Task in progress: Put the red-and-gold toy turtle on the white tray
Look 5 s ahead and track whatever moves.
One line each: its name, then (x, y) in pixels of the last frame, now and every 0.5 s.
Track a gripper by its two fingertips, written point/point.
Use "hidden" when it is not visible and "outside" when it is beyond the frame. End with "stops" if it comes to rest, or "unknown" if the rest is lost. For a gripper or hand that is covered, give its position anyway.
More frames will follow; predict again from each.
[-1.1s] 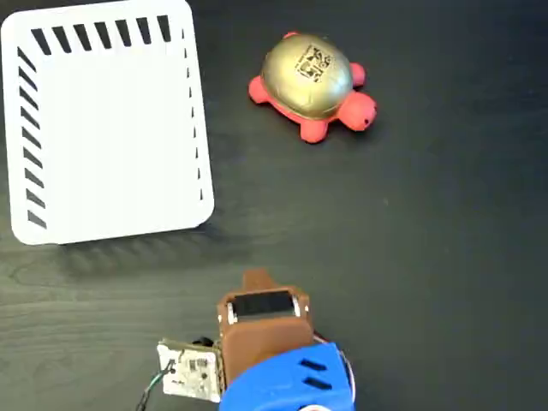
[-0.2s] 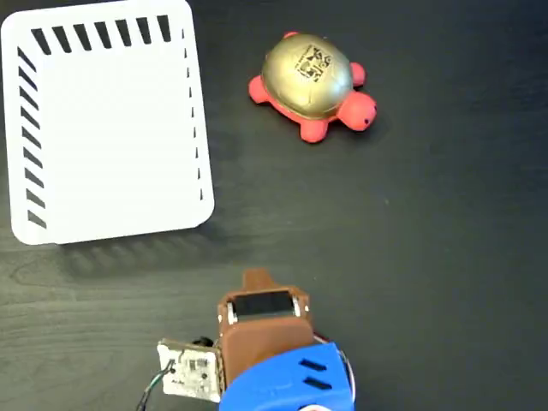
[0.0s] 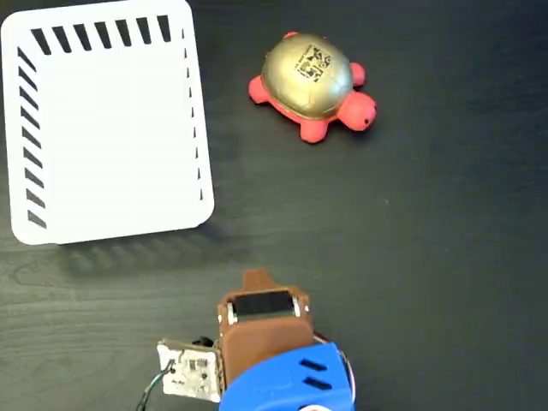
brown robot gripper: (252, 272)/(262, 271) (267, 234)/(279, 234) (283, 195)/(296, 197) (277, 116)/(314, 127) (268, 83)/(322, 103) (264, 68)/(329, 96) (266, 65)/(331, 95) (270, 65)/(332, 96) (280, 67)/(334, 97) (260, 68)/(312, 93) (217, 67)/(273, 85)

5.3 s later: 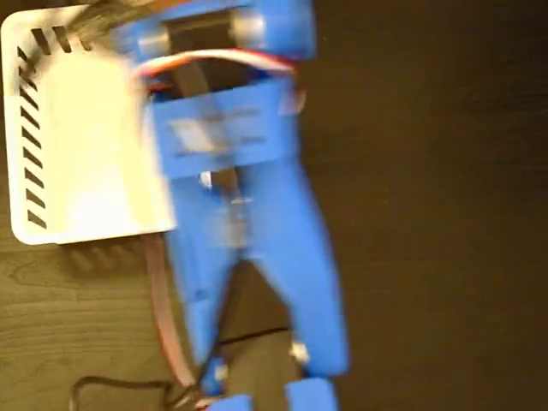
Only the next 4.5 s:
red-and-gold toy turtle: hidden (104, 112) (111, 113) (117, 109) (118, 101) (119, 102) (120, 108) hidden (120, 108) (120, 108)
brown robot gripper: (193, 67)/(252, 80) (93, 96)/(152, 101) (78, 103)/(135, 109) (84, 99)/(140, 106) (79, 94)/(141, 103) (71, 92)/(141, 103) (68, 92)/(141, 101) (99, 74)/(149, 73) (176, 82)/(196, 80) (230, 189)/(242, 188)

